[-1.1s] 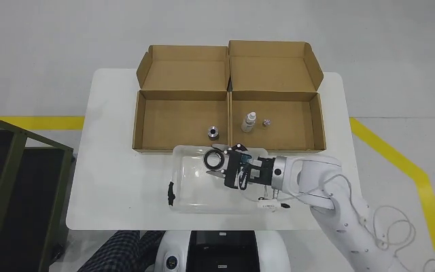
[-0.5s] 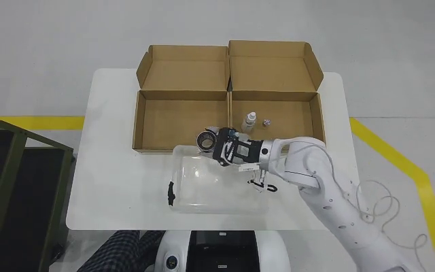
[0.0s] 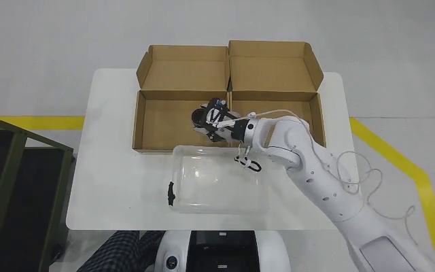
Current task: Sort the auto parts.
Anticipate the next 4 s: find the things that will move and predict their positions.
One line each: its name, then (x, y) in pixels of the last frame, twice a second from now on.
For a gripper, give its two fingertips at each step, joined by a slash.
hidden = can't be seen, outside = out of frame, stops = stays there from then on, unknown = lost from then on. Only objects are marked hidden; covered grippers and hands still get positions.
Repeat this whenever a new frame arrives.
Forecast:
black cylindrical sleeve: (200, 118) (202, 109) (206, 111) (210, 115) stops
robot's right gripper: (194, 129)/(203, 110) (196, 117)/(206, 101) (201, 116)/(212, 102) (203, 119)/(213, 106) (196, 124)/(217, 96) (194, 134)/(219, 91) (234, 135)/(270, 94) (282, 146)/(323, 114) (309, 160)/(353, 135)

